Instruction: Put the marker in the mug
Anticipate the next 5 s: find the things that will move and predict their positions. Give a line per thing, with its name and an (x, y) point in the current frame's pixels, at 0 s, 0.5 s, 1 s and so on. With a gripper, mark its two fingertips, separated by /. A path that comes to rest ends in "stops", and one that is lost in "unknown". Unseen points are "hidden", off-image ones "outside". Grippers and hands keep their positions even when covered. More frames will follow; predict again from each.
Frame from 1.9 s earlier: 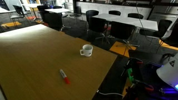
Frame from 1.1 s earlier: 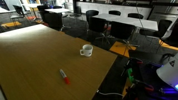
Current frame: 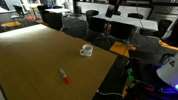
gripper: (112, 13)/(108, 16) (96, 26)/(85, 27) (85, 40)/(70, 43) (83, 50)/(68, 57) (83, 51)/(69, 57) (78, 59)/(64, 65) (74, 64)/(61, 70) (73, 67)/(60, 73) (71, 70)/(59, 76) (68, 71)/(58, 75) (67, 71)/(59, 74)

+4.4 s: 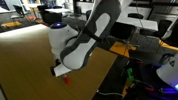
marker with red cap: (65, 77) (64, 77) (63, 77) (62, 77) (62, 70) (67, 59) (71, 51) (77, 46) (84, 40) (89, 34) (90, 31)
gripper: (69, 71)/(58, 76) (68, 71)/(59, 74) (64, 73)/(61, 74) (62, 72)/(59, 73) (60, 67)/(57, 68) (67, 55)/(63, 56) (71, 48)/(68, 48) (78, 42)/(76, 42) (86, 35)/(83, 35) (92, 27)/(89, 27) (92, 26)/(90, 26)

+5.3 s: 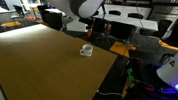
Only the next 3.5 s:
marker with red cap: (90, 30) (89, 32) (88, 34) (89, 38) (89, 43) (88, 46) (88, 48) (88, 48)
gripper: (93, 25)/(90, 25) (91, 27)/(88, 27) (89, 32)/(87, 32) (90, 35)/(88, 34) (91, 37)/(88, 37) (90, 39)/(87, 39) (90, 39)/(83, 38) (90, 32)/(81, 31)

